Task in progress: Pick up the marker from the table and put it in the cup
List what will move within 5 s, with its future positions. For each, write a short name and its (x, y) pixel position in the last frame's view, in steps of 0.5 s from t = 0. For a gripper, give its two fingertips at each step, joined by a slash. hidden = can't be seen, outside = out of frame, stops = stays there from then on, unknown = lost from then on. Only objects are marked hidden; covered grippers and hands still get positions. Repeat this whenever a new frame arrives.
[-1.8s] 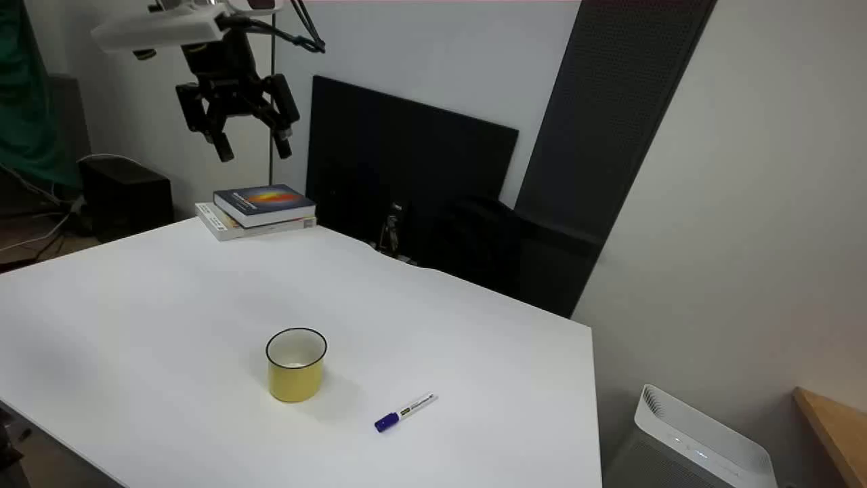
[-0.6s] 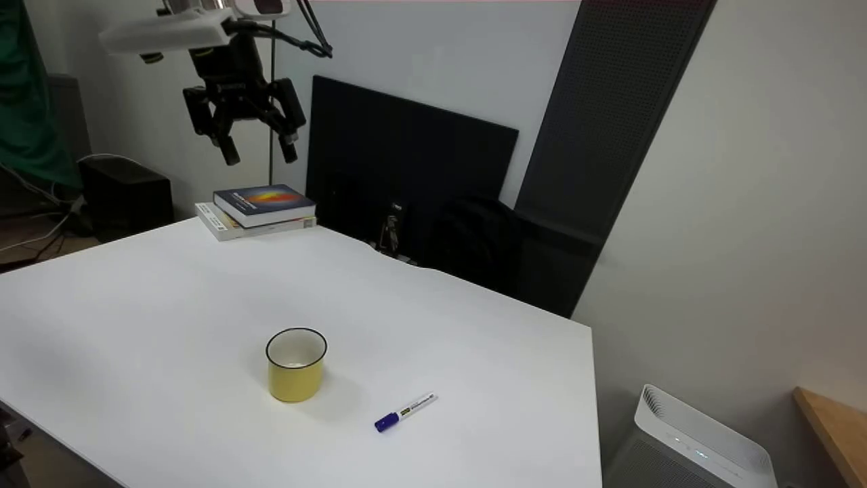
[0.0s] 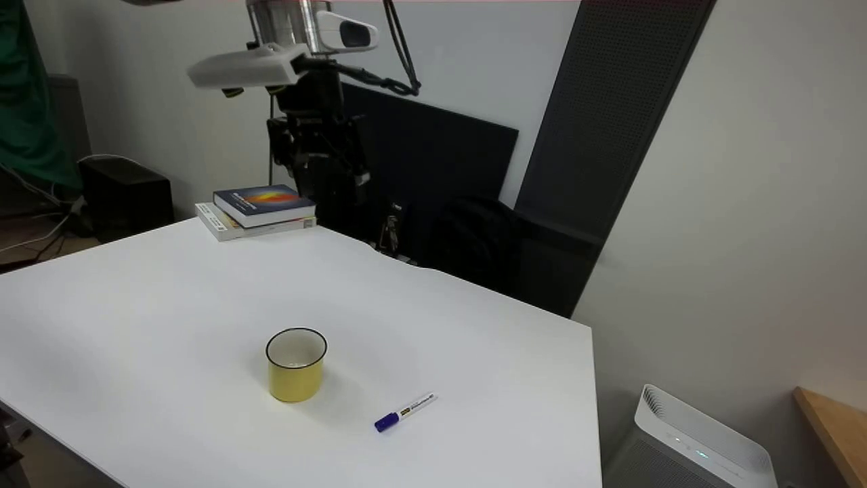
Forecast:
black two-finger gripper: (306, 197)/(359, 202) (342, 237)/(387, 257) (349, 249)/(392, 272) (349, 251)/(392, 275) (369, 270)/(408, 296) (393, 295)/(429, 321) (411, 319)/(444, 346) (403, 338)/(425, 372) (396, 355)/(416, 394) (396, 358)/(415, 397) (387, 365)/(404, 404)

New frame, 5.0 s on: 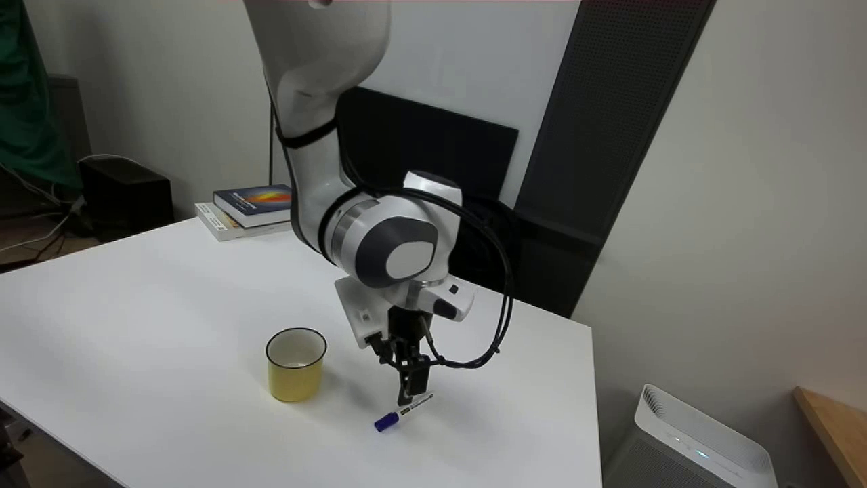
white marker with blue cap: (405, 412) (405, 412) (405, 412) (405, 412) (405, 412) (405, 413) (406, 409) (406, 388) (384, 359) (349, 326) (321, 320)
black two-finger gripper: (387, 365)/(404, 404) (391, 375)/(409, 414) (394, 384)/(412, 423) (398, 394)/(416, 433) (392, 401)/(406, 435) (390, 410)/(399, 433) (394, 415)/(398, 423) (395, 393)/(398, 400) (372, 362)/(375, 369) (336, 326)/(340, 333) (308, 319)/(310, 325)

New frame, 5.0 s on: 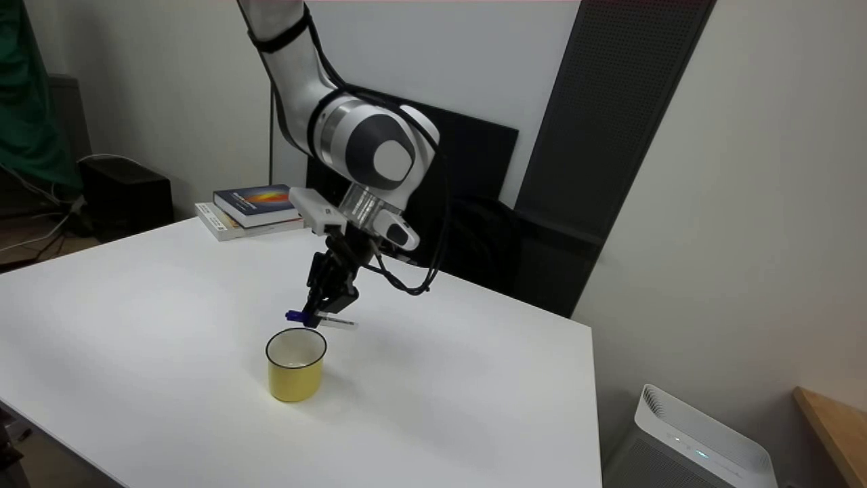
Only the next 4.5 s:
white marker with blue cap: (321, 320) (301, 315) (288, 314) (279, 319) (277, 333) (284, 350) (291, 369) stops
black two-finger gripper: (308, 319)/(310, 325) (287, 312)/(290, 319) (274, 312)/(277, 319) (264, 316)/(267, 322) (262, 328)/(265, 336) (268, 344)/(271, 353) (272, 337)/(285, 362) (291, 331)/(315, 363) (301, 332)/(341, 357) (302, 331)/(347, 354)

